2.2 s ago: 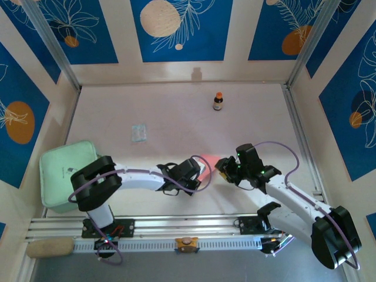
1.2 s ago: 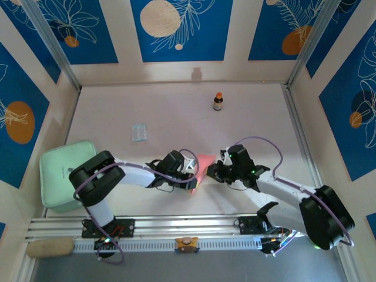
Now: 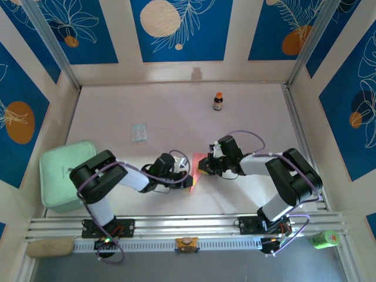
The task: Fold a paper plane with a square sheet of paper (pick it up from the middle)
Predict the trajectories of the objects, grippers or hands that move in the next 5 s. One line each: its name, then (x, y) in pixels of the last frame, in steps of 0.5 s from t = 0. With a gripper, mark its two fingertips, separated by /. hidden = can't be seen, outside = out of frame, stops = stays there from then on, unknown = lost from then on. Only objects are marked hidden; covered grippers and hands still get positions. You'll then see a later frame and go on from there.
robot's left gripper: (194, 183)/(194, 183) (193, 182)/(193, 182) (193, 182)/(193, 182) (193, 182)/(193, 182) (192, 185)/(192, 185) (191, 187)/(192, 187) (191, 188)/(191, 188) (190, 190)/(191, 190) (190, 191)/(191, 191) (188, 193)/(188, 193) (186, 195)/(187, 194)

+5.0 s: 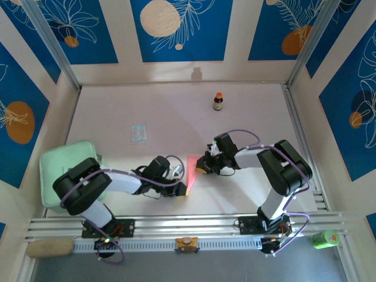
robot's left gripper: (186, 195)/(188, 194) (191, 180)/(192, 180) (195, 178)/(196, 178) (193, 179)/(193, 179) (192, 180)/(192, 180) (191, 181)/(192, 181) (191, 181)/(191, 181) (191, 182)/(192, 182) (191, 182)/(192, 182) (191, 182)/(192, 182) (188, 186)/(188, 186)
robot's right gripper: (196, 168)/(197, 169) (196, 168)/(197, 169) (195, 168)/(197, 169) (195, 167)/(197, 169) (199, 163)/(201, 164) (193, 168)/(194, 169) (197, 163)/(199, 164) (207, 153)/(208, 155) (195, 158)/(195, 158) (193, 173)/(193, 173) (193, 173)/(193, 173)

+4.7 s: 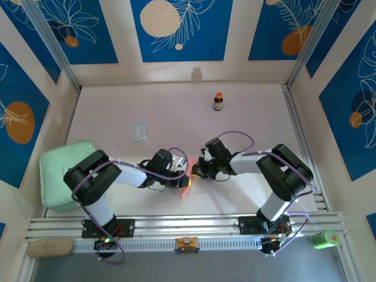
robot's left gripper: (190, 184)/(190, 184) (189, 184)/(190, 184) (190, 186)/(191, 186) (184, 191)/(184, 191) (192, 185)/(192, 185) (190, 192)/(191, 192) (180, 198)/(181, 198) (179, 188)/(180, 188) (189, 182)/(189, 182) stops

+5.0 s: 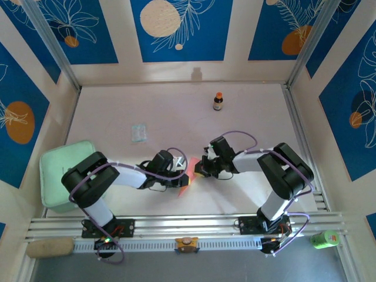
robot's left gripper: (189, 183)/(189, 183) (189, 183)/(190, 183) (189, 183)/(189, 183) (188, 185)/(188, 185) (184, 191)/(184, 191) (184, 191)/(184, 191) (184, 191)/(184, 191) (184, 191)/(184, 191) (184, 191)/(184, 191) (187, 184)/(191, 185) (179, 181)/(184, 181)
robot's right gripper: (195, 171)/(195, 172) (209, 159)/(209, 159) (202, 155)/(202, 155) (196, 174)/(196, 174) (196, 173)/(196, 173) (188, 181)/(188, 181) (199, 169)/(199, 169) (211, 159)/(212, 159) (211, 154)/(212, 155) (206, 178)/(208, 180) (201, 182)/(204, 183)

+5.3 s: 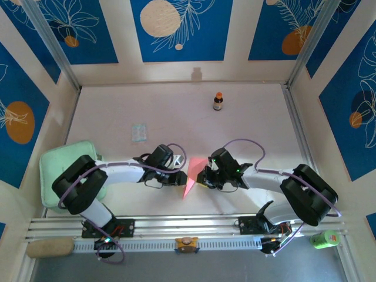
pink paper plane: (194, 172) (194, 171) (195, 171) (194, 170) (189, 165) (182, 163) (176, 166) (175, 167) (176, 167) (178, 167) (180, 168)
robot's left gripper: (182, 183)/(187, 182) (183, 183)/(187, 182) (185, 184)/(188, 183) (187, 184)/(191, 183) (190, 182)/(190, 182) (177, 172)/(177, 172) (172, 177)/(172, 177) (171, 178)/(172, 178) (171, 178)/(173, 179) (172, 178)/(175, 179) (172, 179)/(176, 180)

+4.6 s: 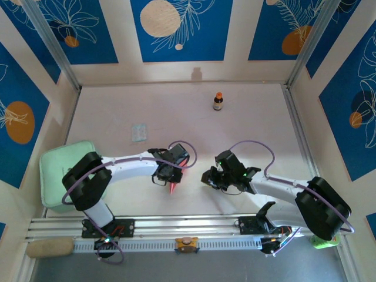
pink paper plane: (178, 167) (180, 168) (183, 167) (186, 165) (188, 164) (186, 165) stops
robot's left gripper: (173, 178)/(176, 179) (172, 179)/(177, 180) (173, 178)/(179, 180) (178, 175)/(187, 176) (181, 175)/(189, 175) (179, 174)/(189, 175) (166, 158)/(181, 158) (116, 146)/(137, 147) (106, 137)/(127, 139) (113, 135)/(133, 137) (112, 134)/(132, 135)
robot's right gripper: (203, 180)/(205, 181) (202, 179)/(205, 181) (204, 178)/(206, 179) (210, 178)/(213, 179) (213, 179)/(215, 180) (214, 178)/(217, 180) (225, 160)/(232, 163) (238, 144)/(251, 144) (236, 134)/(249, 133) (238, 132)/(257, 131) (240, 130)/(259, 130)

